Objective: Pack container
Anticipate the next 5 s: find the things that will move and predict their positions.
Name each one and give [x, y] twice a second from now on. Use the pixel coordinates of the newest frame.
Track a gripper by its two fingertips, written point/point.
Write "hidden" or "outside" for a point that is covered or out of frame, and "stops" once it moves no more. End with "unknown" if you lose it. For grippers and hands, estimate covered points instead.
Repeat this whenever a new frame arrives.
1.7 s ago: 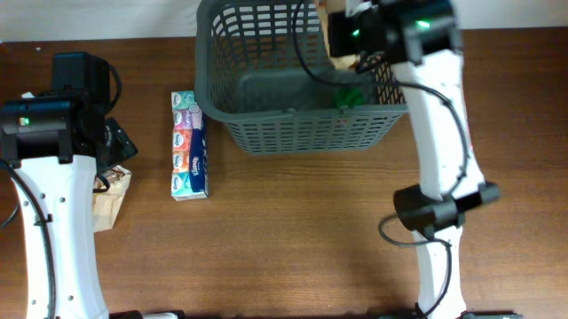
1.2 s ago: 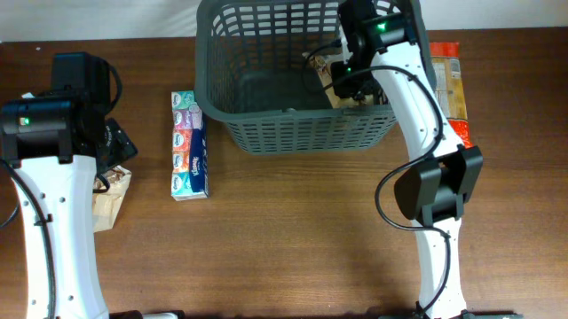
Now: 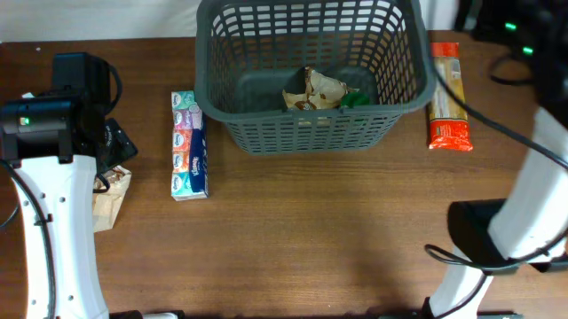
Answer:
orange spaghetti packet: [448, 96] [448, 96] [448, 96] [448, 96] [448, 96] [448, 96] [448, 96] [448, 96] [448, 96] [448, 94] [460, 79]
robot's right gripper: outside/[536, 4] [537, 17]/outside [477, 65]/[527, 68] [452, 103]/[494, 104] [449, 112]/[490, 113] [446, 115]/[486, 117] [433, 112]/[471, 111] [431, 114]/[469, 113] [431, 119]/[468, 118] [428, 124]/[465, 123] [450, 117]/[452, 117]

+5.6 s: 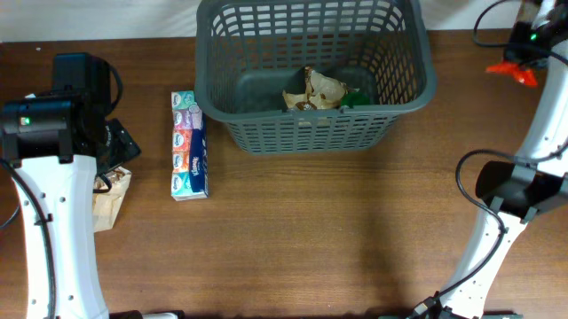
orange spaghetti packet: [524, 31] [486, 5] [394, 9] [360, 26] [355, 37] [327, 53] [316, 79] [314, 100] stops
robot's right gripper: [518, 45]/[520, 46] [486, 1]/[488, 1] [356, 16]/[359, 16] [366, 41]/[369, 41] [363, 66]/[365, 65] [349, 89]/[350, 87] [349, 94]/[350, 93] [339, 118]/[363, 89] [342, 46]/[382, 18] [483, 17]/[554, 17] outside

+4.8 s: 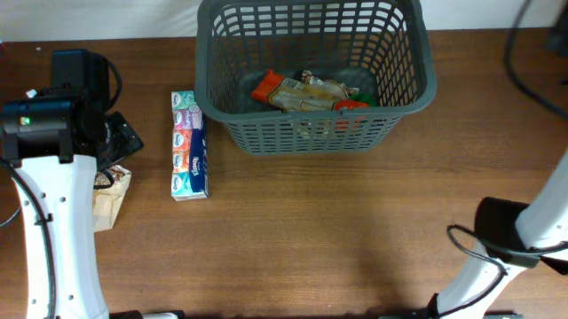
multicolour tissue multipack: [189, 144] [189, 144] [189, 144] [189, 144] [189, 144] [189, 144] [189, 144] [189, 144] [188, 144] [187, 142] [150, 116]
robot's left gripper: [70, 176]/[122, 145] [70, 175]/[122, 144] [84, 152]/[139, 130] [124, 127]/[173, 117] [156, 140]/[197, 134] [162, 143]/[202, 138] [169, 142]/[208, 138] [173, 155]/[212, 151] [177, 164]/[214, 160] [193, 161]/[197, 160] [159, 141]/[164, 139]
robot's right gripper: outside outside [548, 122]/outside stops

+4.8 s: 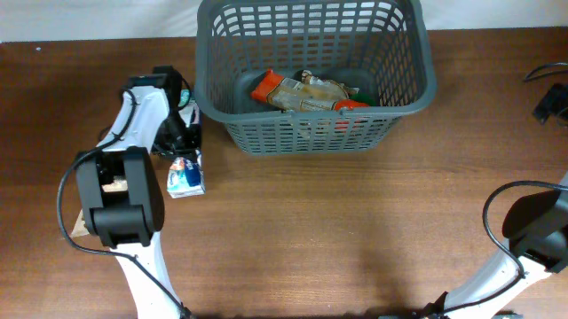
multicolour tissue multipack: [185, 142] [123, 87] [145, 35] [200, 26] [240, 24] [259, 28] [265, 37] [273, 55] [281, 77] [283, 83] [283, 83]
robot's left gripper: [188, 160]/[193, 160] [126, 103]/[132, 102] [144, 24]/[151, 23] [217, 3]/[225, 5] [241, 3]/[248, 7] [267, 31]/[273, 35] [269, 36]/[274, 39] [273, 60]/[278, 62] [265, 70]/[289, 81] [261, 55]/[294, 70] [161, 10]/[222, 23]

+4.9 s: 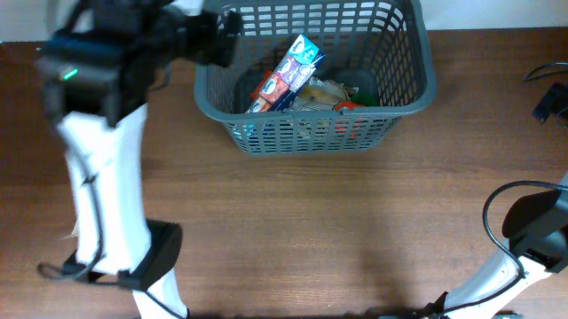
robot's left gripper: [181, 4]/[239, 23] [96, 51]/[153, 31] [72, 77]/[124, 50] [53, 153]/[114, 133] [40, 177]/[105, 164] [58, 195]/[111, 183] [79, 183]/[127, 182] [74, 196]/[118, 192] [86, 210]/[125, 199] [96, 215]/[133, 203] [105, 211]/[125, 205]

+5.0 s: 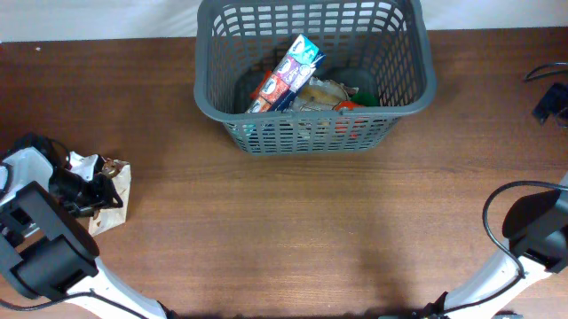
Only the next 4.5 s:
beige pouch with patterned end: [108, 195] [112, 193] [83, 121] [128, 51] [293, 9] [306, 41] [307, 61] [309, 87] stops
robot's left gripper: [105, 211]/[125, 205] [115, 205]/[116, 205] [77, 127]/[77, 127] [126, 1]/[126, 1] outside [305, 48]/[305, 48] [296, 53]/[311, 65] [286, 38]/[320, 64] [141, 14]/[213, 52] [39, 146]/[137, 176]

